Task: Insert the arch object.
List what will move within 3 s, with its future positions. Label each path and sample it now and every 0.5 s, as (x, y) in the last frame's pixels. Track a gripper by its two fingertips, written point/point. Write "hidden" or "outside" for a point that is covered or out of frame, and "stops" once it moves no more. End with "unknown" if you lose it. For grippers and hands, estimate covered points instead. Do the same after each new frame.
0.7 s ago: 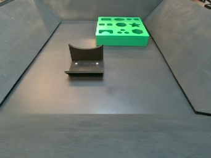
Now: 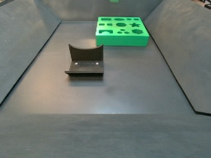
green arch peg: (114, 1) (115, 3) (113, 7) (110, 10) (105, 15) (105, 19) (104, 26)
robot gripper: outside outside outside (110, 6)/(110, 4) (105, 12)/(105, 9) (105, 16)/(105, 14) (105, 26)/(105, 23)

